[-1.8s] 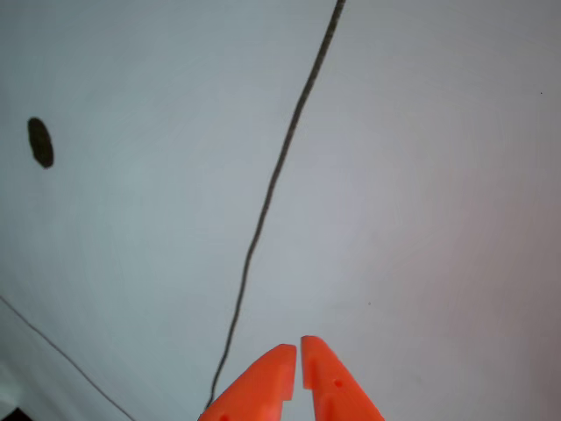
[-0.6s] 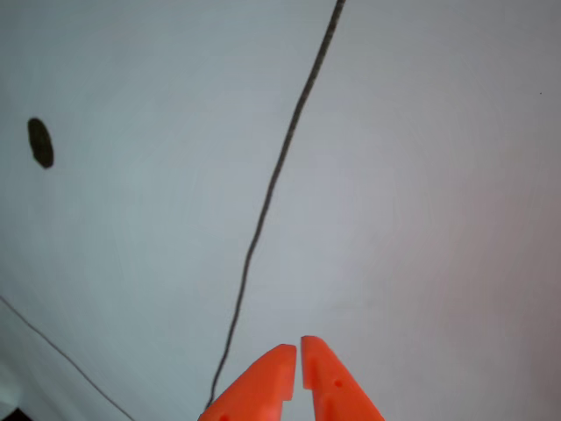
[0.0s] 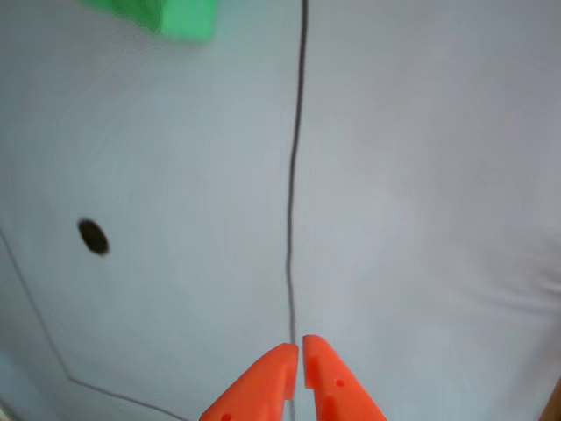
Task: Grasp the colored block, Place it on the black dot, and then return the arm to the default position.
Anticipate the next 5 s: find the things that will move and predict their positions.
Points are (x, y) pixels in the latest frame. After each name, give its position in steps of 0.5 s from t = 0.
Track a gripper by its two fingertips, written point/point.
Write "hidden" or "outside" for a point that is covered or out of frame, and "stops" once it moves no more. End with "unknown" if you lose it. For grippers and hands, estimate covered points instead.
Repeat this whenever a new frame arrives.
green foam block: (153, 4) (230, 134) (240, 239) (291, 253) (298, 261) (279, 272) (272, 281) (224, 275) (192, 297) (184, 336) (170, 361)
orange gripper: (292, 345)/(309, 336) (292, 345)/(309, 336) (292, 346)/(309, 337) (292, 346)/(309, 337) (292, 346)/(309, 337) (292, 346)/(309, 337) (251, 340)/(309, 335) (126, 341)/(309, 334) (56, 353)/(309, 336) (54, 355)/(309, 338) (63, 353)/(309, 339)

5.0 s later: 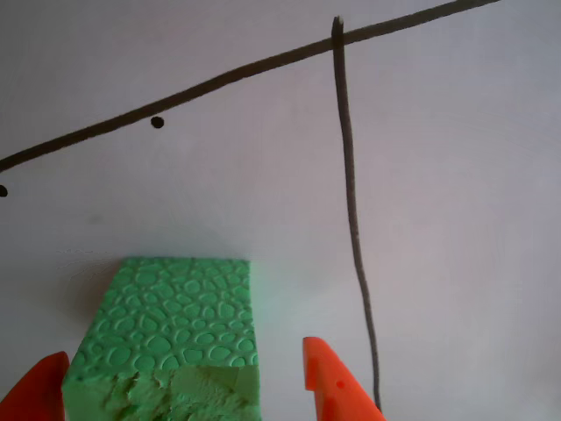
green foam block: (170, 361) (219, 347) (247, 344) stops
orange gripper: (63, 353)/(309, 339) (137, 360)/(311, 339) (176, 362)/(319, 343) stops

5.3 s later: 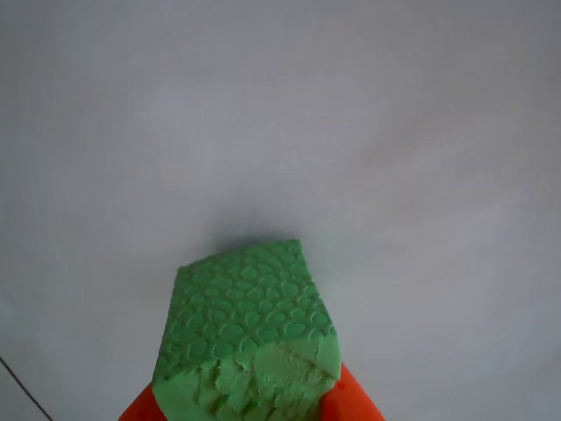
green foam block: (247, 345) (247, 345) (247, 345) (232, 345) (223, 314) (204, 260) (164, 205) (109, 166) (91, 139) (162, 132) (168, 148)
orange gripper: (176, 362)/(319, 343) (176, 362)/(319, 343) (176, 362)/(319, 343) (162, 360)/(314, 341) (107, 356)/(309, 338) (37, 366)/(307, 336) (116, 370)/(308, 336) (291, 345)/(309, 337) stops

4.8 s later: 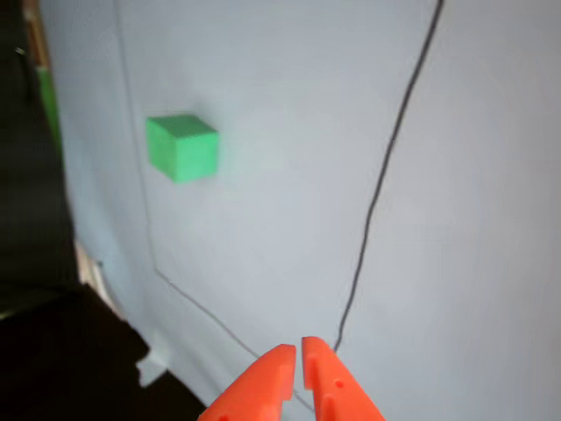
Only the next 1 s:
green foam block: (182, 147) (147, 148) (122, 147)

